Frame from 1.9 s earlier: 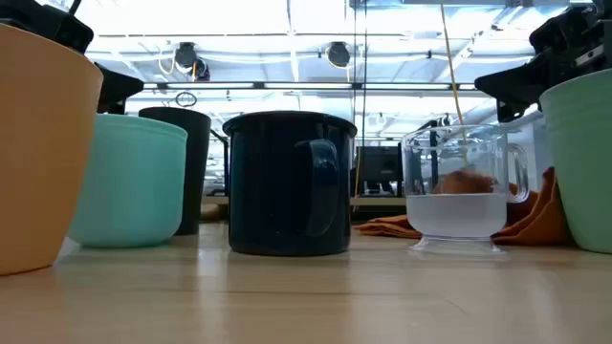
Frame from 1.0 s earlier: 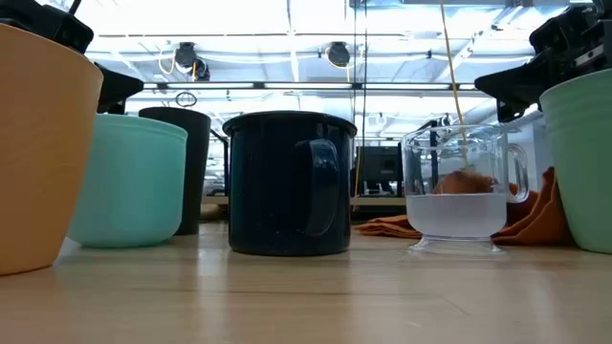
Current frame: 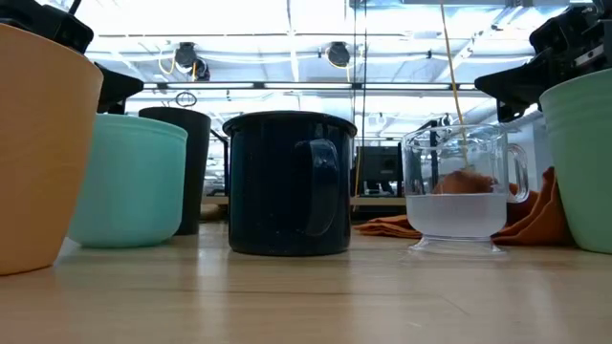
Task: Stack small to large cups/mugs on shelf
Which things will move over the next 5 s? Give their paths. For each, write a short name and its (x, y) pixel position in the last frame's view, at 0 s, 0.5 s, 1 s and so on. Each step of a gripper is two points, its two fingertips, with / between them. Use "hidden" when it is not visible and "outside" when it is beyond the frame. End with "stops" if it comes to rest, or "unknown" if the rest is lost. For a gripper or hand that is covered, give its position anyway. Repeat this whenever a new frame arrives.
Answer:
robot's left gripper: (142, 87)/(139, 86) (142, 87)/(139, 86) (142, 87)/(139, 86) (145, 89)/(142, 87) (148, 69)/(146, 68) (148, 69)/(146, 67) (150, 67)/(148, 66) (156, 68)/(155, 66) (158, 70)/(156, 68) (158, 70)/(156, 68) (162, 57)/(155, 39)
robot's right gripper: (477, 92)/(477, 92) (477, 92)/(477, 92) (477, 92)/(477, 92) (477, 91)/(477, 91) (476, 88)/(476, 88) (476, 83)/(476, 83) (476, 61)/(476, 61) (476, 59)/(476, 59) (477, 51)/(477, 51) (478, 46)/(478, 46) (478, 55)/(475, 58)

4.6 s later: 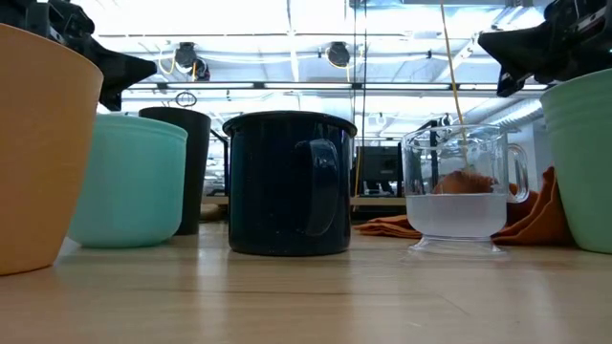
robot's left gripper: (158, 69)/(156, 67) (166, 47)/(154, 22) (190, 48)/(179, 22) (185, 74)/(176, 57) (185, 106)/(177, 94) (182, 118)/(174, 106) (180, 122)/(172, 110) (177, 142)/(169, 133) (179, 142)/(171, 133) (179, 141)/(172, 133) (174, 137)/(173, 136)
robot's right gripper: (477, 50)/(477, 50) (478, 55)/(474, 58) (479, 54)/(474, 58) (478, 57)/(474, 61) (478, 57)/(474, 61) (478, 61)/(474, 64) stops

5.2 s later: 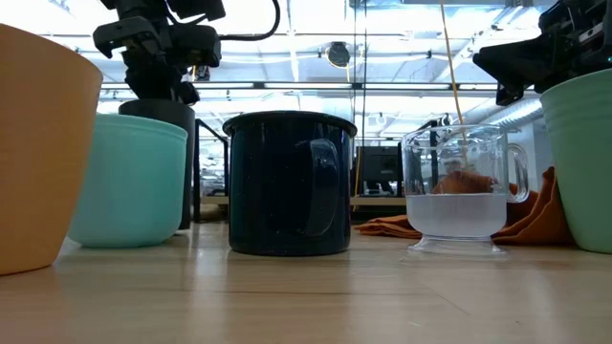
black tumbler cup: (160, 162) (184, 139) (209, 115) (236, 95) (263, 90) (255, 108) (246, 132) (246, 141) hidden hidden hidden
robot's left gripper: (174, 137)/(174, 136) (183, 137)/(183, 137) (210, 104)/(210, 104) (230, 66)/(230, 66) (255, 71)/(255, 71) (253, 85)/(253, 85) (250, 113)/(250, 113) (251, 123)/(251, 123) (250, 136)/(250, 136) stops

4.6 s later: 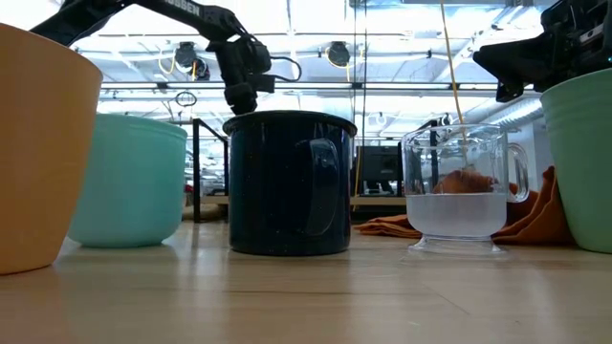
robot's left gripper: (253, 135)/(253, 135) (253, 138)/(253, 138) (252, 143)/(252, 143) (250, 148)/(250, 148) (249, 148)/(249, 148) (248, 148)/(248, 148) (248, 149)/(248, 148) (246, 149)/(246, 147) (243, 150)/(244, 148) (241, 147)/(241, 145) (250, 125)/(251, 124)

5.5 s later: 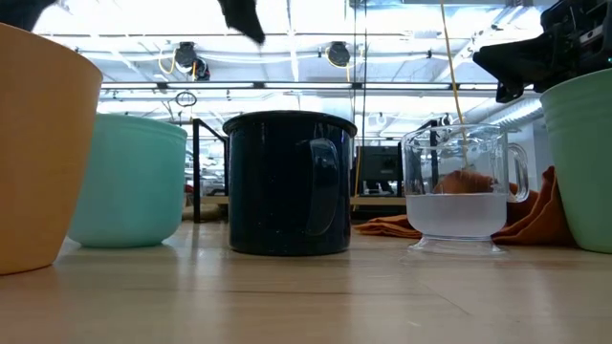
robot's left gripper: (263, 41)/(264, 36) outside outside (96, 22)/(86, 4) (100, 11)/outside (103, 16)/outside (108, 20)/outside (108, 21)/(95, 1) (110, 30)/(98, 10) (116, 27)/(106, 8) (116, 27)/(105, 8)
robot's right gripper: (478, 63)/(473, 66) (480, 43)/(476, 47) (482, 33)/(477, 37) (490, 5)/(485, 10) outside (510, 8)/(494, 33) (562, 8)/(546, 43) outside outside (608, 3)/(569, 41) (587, 28)/(551, 63)

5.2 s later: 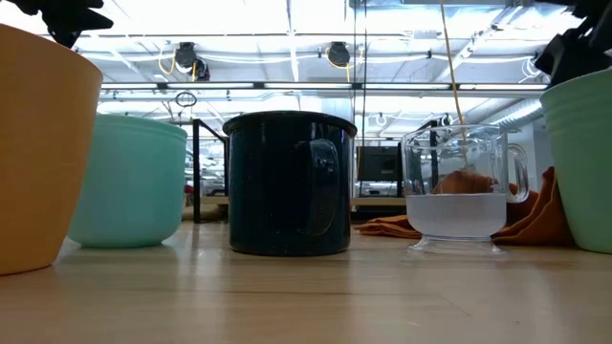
light green ribbed cup: (597, 161) (597, 161) (597, 161) (597, 161) (607, 156) (602, 110) (540, 58) (445, 10) (407, 4) (400, 8) (390, 6)
robot's left gripper: (116, 27)/(105, 8) (116, 28)/(105, 9) (115, 28)/(105, 9) (115, 28)/(105, 9) (115, 28)/(105, 9) (115, 28)/(105, 9) (115, 28)/(105, 9) (124, 3)/outside outside outside (280, 21)/outside
robot's right gripper: (584, 49)/(551, 81) (581, 84)/(549, 110) (579, 106)/(549, 129) (576, 108)/(550, 127) (575, 122)/(574, 123) (559, 102)/(558, 102) (506, 13)/(506, 13) outside outside outside outside

